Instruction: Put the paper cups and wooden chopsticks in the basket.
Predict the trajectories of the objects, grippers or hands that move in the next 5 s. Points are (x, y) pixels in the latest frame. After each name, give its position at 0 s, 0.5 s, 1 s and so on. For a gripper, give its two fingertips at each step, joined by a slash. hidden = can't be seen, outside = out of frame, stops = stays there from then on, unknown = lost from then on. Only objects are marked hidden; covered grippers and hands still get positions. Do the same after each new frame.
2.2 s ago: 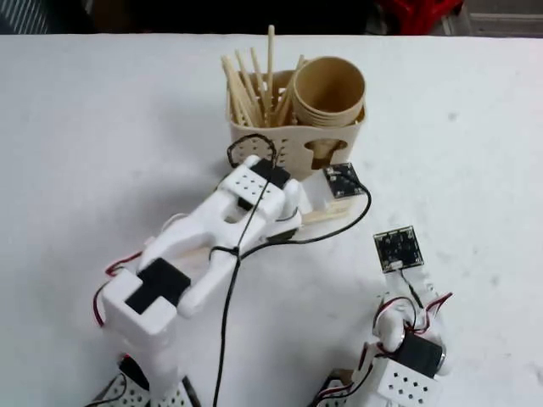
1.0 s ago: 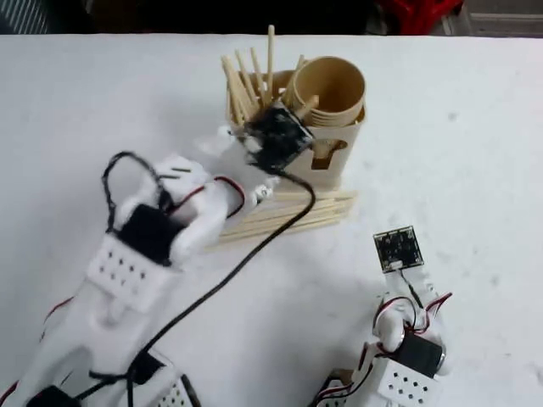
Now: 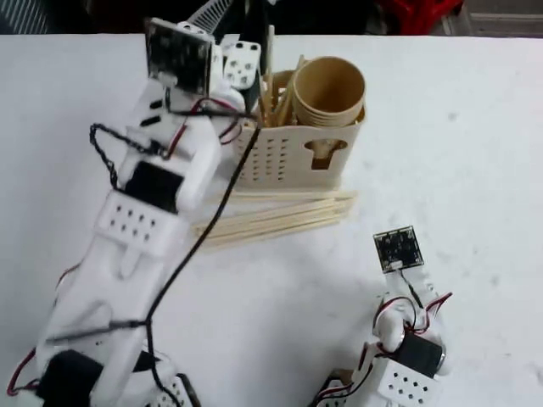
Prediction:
wooden chopstick: (250, 47) (250, 86) (249, 116) (248, 127) stops
left gripper: (243, 0)/(254, 0) (246, 0)/(264, 4) (250, 32)/(271, 42) (255, 121)/(273, 138) (262, 219)/(269, 240) (258, 221)/(264, 240) (258, 222)/(263, 237) (257, 220)/(260, 228) (255, 213)/(258, 224) (256, 217)/(260, 232) (257, 226)/(260, 233)

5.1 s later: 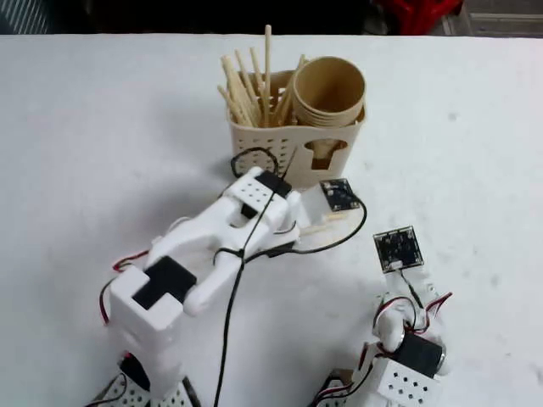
wooden chopstick: (262, 233) (266, 219) (264, 116) (251, 59) (305, 212) (309, 220) (306, 241) stops
left gripper: (257, 227)/(260, 233) (262, 215)/(264, 221) (264, 106)/(271, 111) (243, 27)/(255, 32) (272, 24)/(283, 29) (263, 159)/(272, 171) (258, 223)/(260, 239) (264, 235)/(264, 249) (265, 229)/(266, 245) (265, 227)/(266, 242) (263, 231)/(264, 239)

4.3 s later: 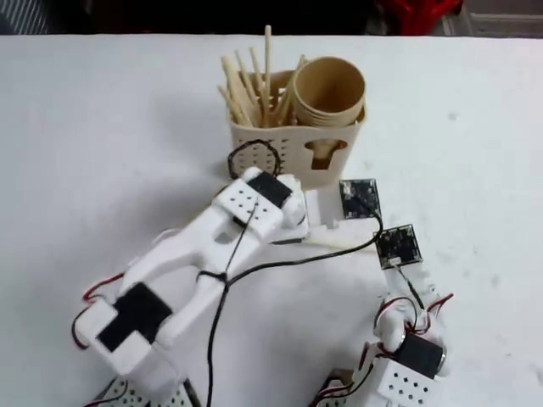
wooden chopstick: (305, 242) (304, 241) (303, 236) (305, 211) (297, 169) (274, 98) (263, 54) (274, 61) (285, 101) stops
left gripper: (266, 226)/(267, 242) (264, 229)/(265, 240) (264, 229)/(265, 235) (271, 212)/(272, 218) (272, 167)/(275, 173) (265, 80)/(272, 86) (262, 40)/(271, 44) (259, 62)/(270, 66) (240, 83)/(261, 91) (227, 183)/(242, 198) (204, 202)/(216, 215)

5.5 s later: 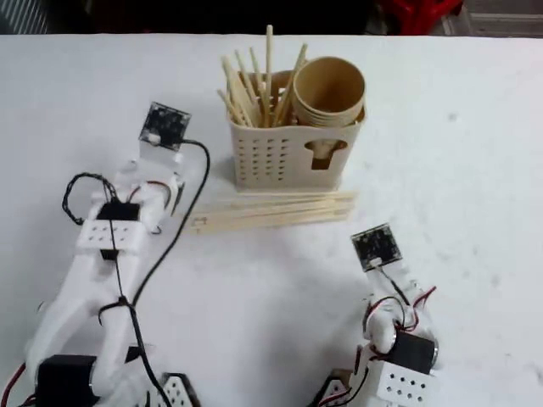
beige plastic basket: (295, 133) (295, 133) (295, 133) (295, 133) (295, 133) (309, 131) (314, 131) stops
stack of paper cups: (328, 100) (328, 100) (328, 100) (328, 100) (328, 100) (342, 97) (347, 95) stops
wooden chopstick: (248, 127) (248, 127) (248, 127) (248, 127) (248, 127) (262, 128) (268, 129) stops
wooden chopstick: (285, 101) (285, 101) (285, 101) (285, 101) (285, 101) (298, 99) (302, 99) stops
wooden chopstick: (284, 195) (284, 195) (284, 195) (284, 195) (284, 195) (284, 198) (284, 204) (286, 228) (297, 262) (305, 277) (307, 280)
wooden chopstick: (263, 200) (263, 200) (263, 200) (263, 200) (263, 200) (265, 203) (268, 211) (269, 238) (268, 269) (268, 279) (268, 279)
wooden chopstick: (259, 212) (259, 212) (259, 212) (259, 212) (259, 212) (260, 212) (264, 219) (264, 246) (256, 284) (244, 306) (232, 320)
bunch of wooden chopsticks: (272, 215) (272, 215) (272, 215) (272, 215) (272, 215) (272, 215) (275, 219) (280, 241) (284, 263) (286, 268) (286, 268)
left gripper: (155, 184)/(172, 189) (137, 181)/(154, 184) (94, 188)/(111, 189) (52, 196)/(68, 193) (24, 233)/(36, 229) (27, 237)/(40, 232) (27, 237)/(40, 232) (24, 231)/(36, 227) (26, 204)/(41, 202) (55, 185)/(71, 186) (97, 180)/(115, 182)
right gripper: (376, 291)/(385, 287) (382, 249)/(405, 241) (313, 233)/(331, 221) (244, 217)/(258, 202) (210, 198)/(226, 181) (220, 206)/(236, 188) (225, 215)/(239, 197) (224, 233)/(238, 217) (238, 239)/(251, 225) (263, 246)/(276, 232) (287, 260)/(301, 247)

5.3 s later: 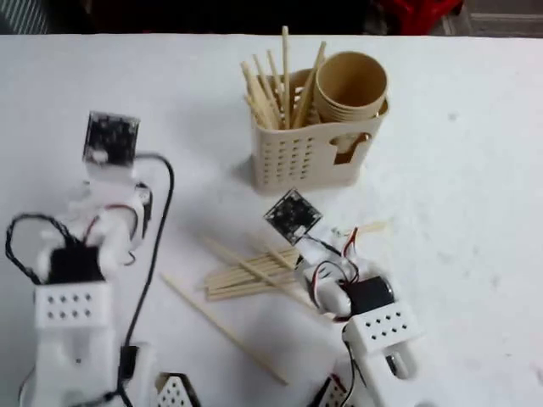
wooden chopstick: (309, 282) (309, 282) (309, 282) (307, 284) (308, 284) (306, 285) (308, 281) (325, 259) (314, 175) (299, 47) (293, 69)
right gripper: (302, 268)/(316, 255) (294, 260)/(307, 247) (279, 262)/(293, 248) (280, 266)/(291, 254) (299, 227)/(305, 221) (282, 245)/(288, 238) (272, 253)/(278, 246) (291, 225)/(297, 220) (289, 133)/(299, 130) (277, 0)/(289, 0) (274, 18)/(293, 17)

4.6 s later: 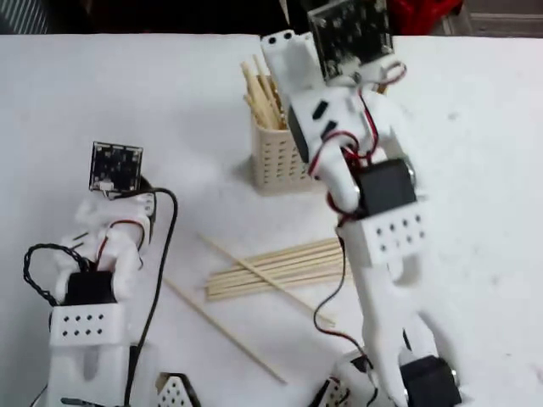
wooden chopstick: (294, 36) (293, 77) (295, 104) (299, 109) (299, 109) (299, 109) (299, 109) (299, 109) hidden hidden (299, 109)
wooden chopstick: (266, 278) (266, 278) (266, 278) (266, 278) (266, 278) (270, 257) (278, 204) (286, 151) (280, 47) (288, 42) (280, 119)
left gripper: (124, 173)/(143, 176) (124, 173)/(143, 176) (121, 173)/(139, 176) (94, 201)/(112, 201) (62, 246)/(79, 243) (64, 252)/(81, 248) (64, 252)/(81, 248) (64, 252)/(81, 248) (68, 251)/(85, 248) stops
right gripper: (273, 0)/(286, 0) (274, 22)/(294, 21) (274, 93)/(298, 87) (251, 212)/(269, 199) (222, 265)/(232, 249) (232, 242)/(242, 228) (247, 176)/(258, 167) (263, 110)/(274, 106) (264, 0)/(275, 0) (276, 0)/(287, 0) (288, 30)/(318, 33)

